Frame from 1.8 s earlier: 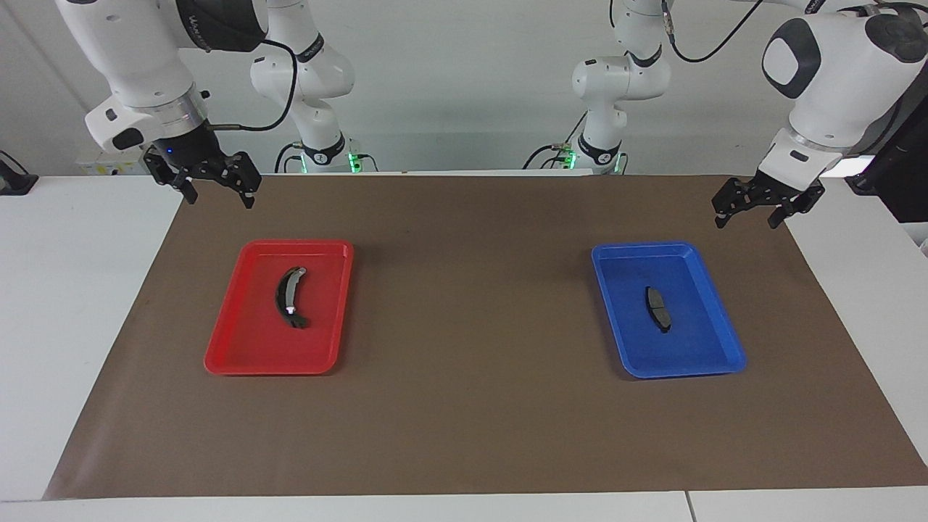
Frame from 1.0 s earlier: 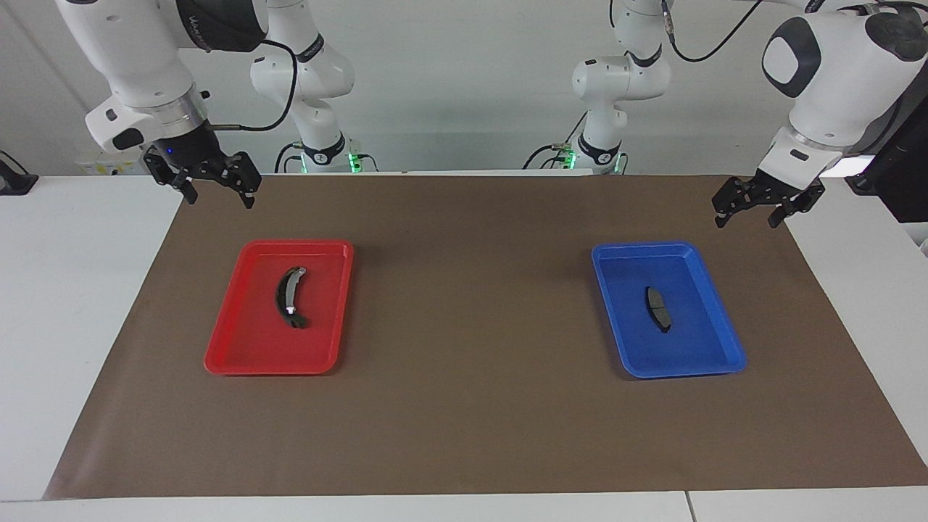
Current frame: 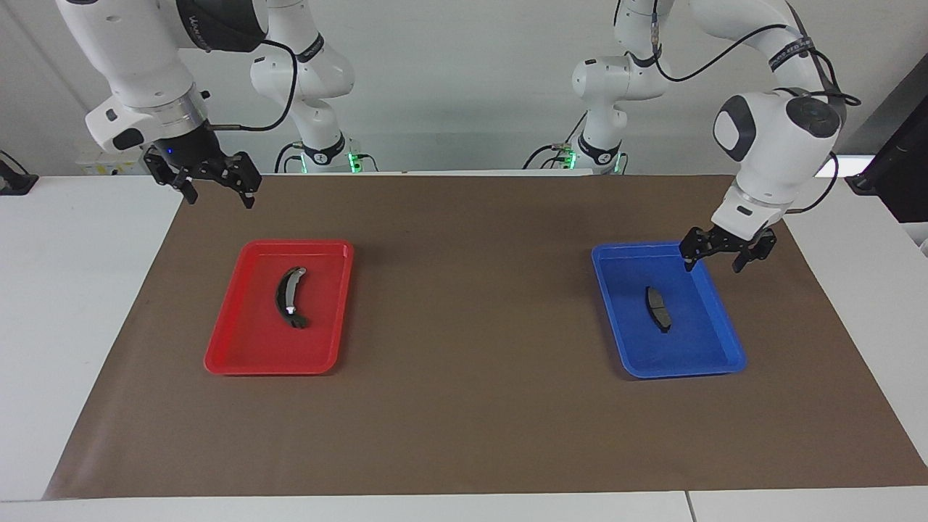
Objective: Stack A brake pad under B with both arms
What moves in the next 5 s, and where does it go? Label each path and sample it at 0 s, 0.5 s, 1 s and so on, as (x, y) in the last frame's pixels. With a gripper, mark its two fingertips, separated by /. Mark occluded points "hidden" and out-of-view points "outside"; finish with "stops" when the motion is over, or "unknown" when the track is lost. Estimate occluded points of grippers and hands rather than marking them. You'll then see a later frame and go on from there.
small dark brake pad: (658, 307) (658, 307) (658, 307) (660, 307) (643, 300) (569, 296) (499, 305) stops
curved brake shoe: (291, 296) (291, 296) (291, 296) (291, 296) (291, 296) (291, 296) (289, 296) (307, 294) (347, 290) (433, 289) (487, 295)
robot's left gripper: (694, 266)/(739, 267) (666, 295)/(708, 296) (651, 302)/(684, 302) (650, 307)/(667, 306) (651, 292)/(669, 292) (546, 288)/(563, 288) (491, 300)/(508, 300) (479, 302)/(514, 303) (529, 294)/(569, 293) (622, 278)/(666, 279) (696, 252)/(742, 252)
robot's right gripper: (194, 199)/(247, 204) (203, 214)/(254, 219) (256, 274)/(300, 275) (266, 294)/(306, 294) (266, 300)/(305, 299) (274, 303)/(301, 302) (277, 303)/(295, 302) (283, 299)/(303, 298) (333, 294)/(352, 294) (421, 290)/(439, 291) (472, 297)/(489, 298)

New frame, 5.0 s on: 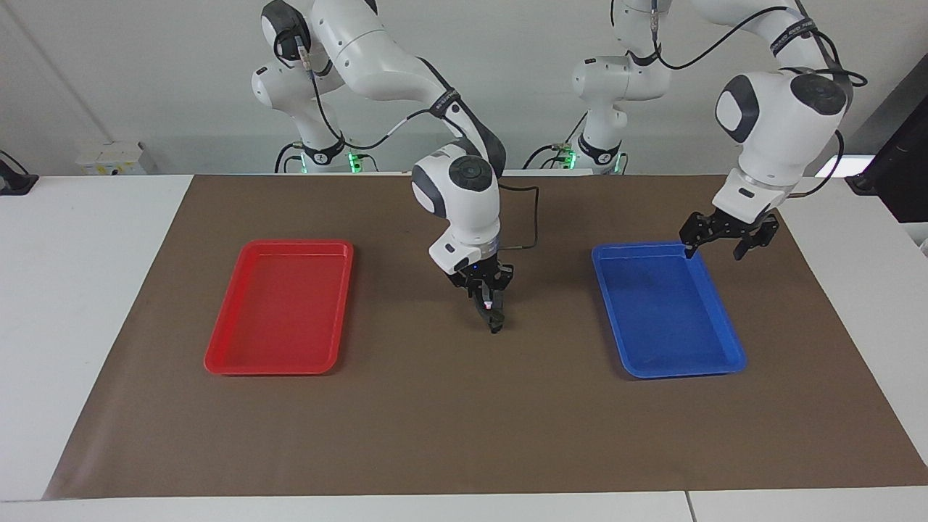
robot's left gripper: (693, 254)/(739, 254) (720, 228)/(768, 227) (726, 222)/(774, 221) stops
robot's right gripper: (471, 296)/(489, 298) (474, 306)/(492, 307) (479, 306)/(496, 306) (478, 307)/(496, 308) (476, 306)/(497, 307) (464, 306)/(503, 307) (453, 314)/(493, 316) (398, 289)/(444, 295) (272, 250)/(323, 257) (206, 208)/(259, 217) (180, 196)/(231, 204)

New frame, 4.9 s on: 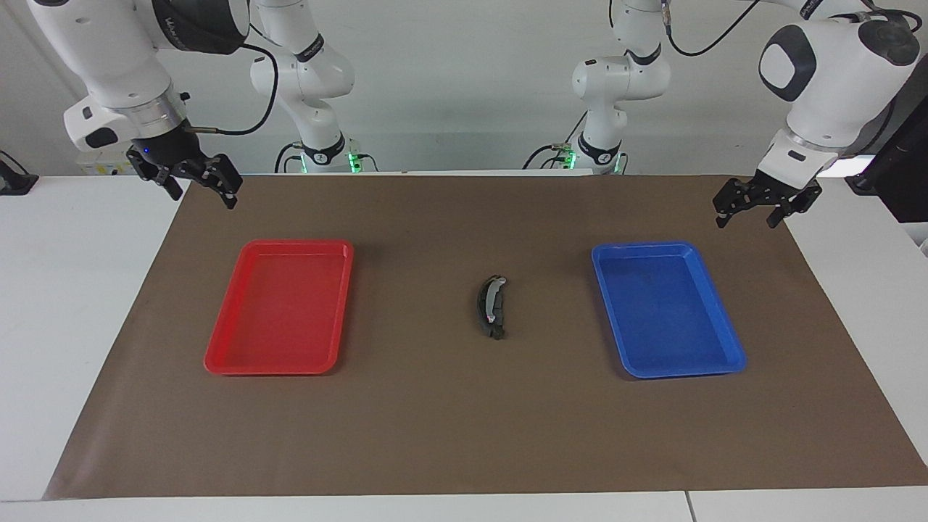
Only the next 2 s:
robot's right gripper: (178, 196)/(229, 204) (188, 186)/(240, 193) (191, 182)/(244, 186) stops

